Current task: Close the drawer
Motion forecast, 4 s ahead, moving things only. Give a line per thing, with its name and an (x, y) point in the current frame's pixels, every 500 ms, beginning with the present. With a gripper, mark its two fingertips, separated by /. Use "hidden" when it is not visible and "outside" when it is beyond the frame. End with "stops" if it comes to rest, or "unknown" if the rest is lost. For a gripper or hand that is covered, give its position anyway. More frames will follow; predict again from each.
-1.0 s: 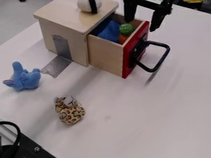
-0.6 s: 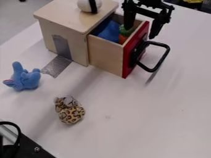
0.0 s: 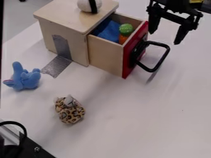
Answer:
wooden drawer with red front and black handle: (117, 44) (116, 43) (111, 41) (106, 39) (97, 36) (87, 33) (84, 32) stops
black robot gripper: (151, 34)/(176, 44) (148, 58)/(170, 66) (143, 61)/(160, 67) (139, 64)/(149, 68) (130, 64)/(136, 66) (116, 59)/(124, 62) (103, 51)/(123, 58) (119, 28)/(143, 35) (125, 16)/(149, 24)

